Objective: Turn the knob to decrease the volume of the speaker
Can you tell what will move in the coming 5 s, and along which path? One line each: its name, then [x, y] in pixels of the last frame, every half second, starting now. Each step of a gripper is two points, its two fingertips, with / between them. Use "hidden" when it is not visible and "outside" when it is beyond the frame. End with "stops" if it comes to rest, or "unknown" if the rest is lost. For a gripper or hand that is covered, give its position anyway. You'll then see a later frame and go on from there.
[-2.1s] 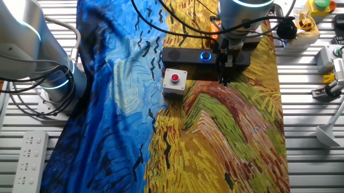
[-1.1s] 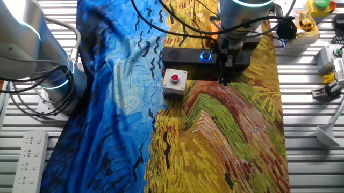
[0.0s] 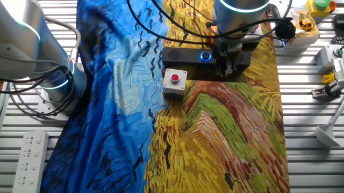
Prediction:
gripper: [218, 65]/[220, 75] [219, 70]/[219, 70] [219, 70]/[219, 70] [219, 71]/[219, 71] [228, 74]/[228, 74] [228, 75]/[228, 75] [229, 75]/[229, 75] [226, 62]/[226, 62] [218, 50]/[221, 54] [218, 50]/[221, 54] [215, 49]/[221, 56]

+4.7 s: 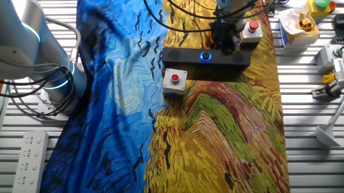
gripper: [218, 50]/[222, 54] [214, 47]/[221, 58] [209, 46]/[215, 60] [209, 46]/[214, 58] [209, 48]/[213, 57] [209, 46]/[211, 60] [207, 49]/[208, 63] [205, 51]/[206, 61] stops

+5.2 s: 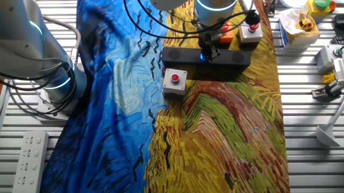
gripper: [204, 54]/[206, 59] [203, 54]/[207, 59] [203, 55]/[208, 58] [202, 56]/[209, 57] [202, 56]/[208, 57] [198, 55]/[213, 57] [199, 53]/[214, 59] [205, 50]/[214, 61] [209, 51]/[213, 62] [208, 52]/[209, 61] [206, 52]/[208, 62]

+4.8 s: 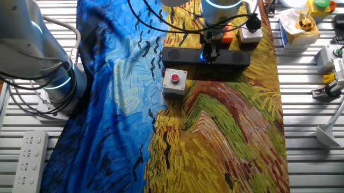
gripper: [206, 52]/[208, 61] [206, 52]/[208, 62] [206, 54]/[207, 60] [205, 54]/[207, 59] [203, 54]/[207, 59] [202, 55]/[208, 58] [201, 56]/[208, 57] [201, 56]/[208, 56] [197, 56]/[212, 56] [196, 53]/[215, 57] [204, 52]/[217, 60]

